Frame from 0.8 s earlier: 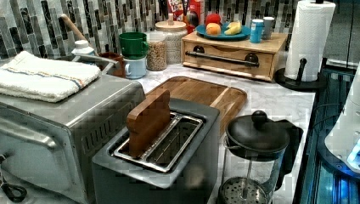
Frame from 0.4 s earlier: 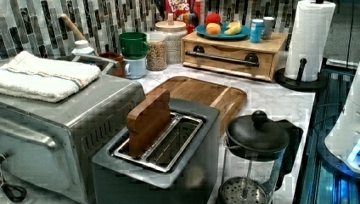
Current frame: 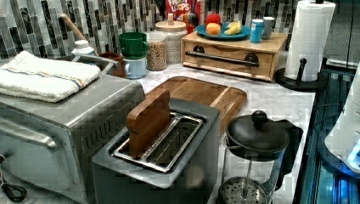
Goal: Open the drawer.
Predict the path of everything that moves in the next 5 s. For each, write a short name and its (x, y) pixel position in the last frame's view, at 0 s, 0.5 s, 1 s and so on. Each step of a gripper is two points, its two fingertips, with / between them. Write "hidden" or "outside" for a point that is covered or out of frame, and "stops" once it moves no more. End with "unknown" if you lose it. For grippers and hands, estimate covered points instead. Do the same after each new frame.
black robot gripper: (161, 16)/(190, 11) (164, 23)/(188, 17) (181, 35)/(199, 27) (199, 43)/(213, 33) (201, 42)/(213, 32) (201, 49)/(212, 38) (204, 63)/(214, 51) (210, 75)/(219, 62) (214, 76)/(223, 65) (204, 66)/(214, 56) (197, 69)/(207, 58)

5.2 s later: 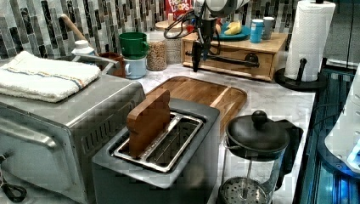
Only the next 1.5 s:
black robot gripper: (195, 72)/(205, 60) (196, 79)/(208, 68) (183, 88)/(196, 76) (178, 95)/(192, 82)

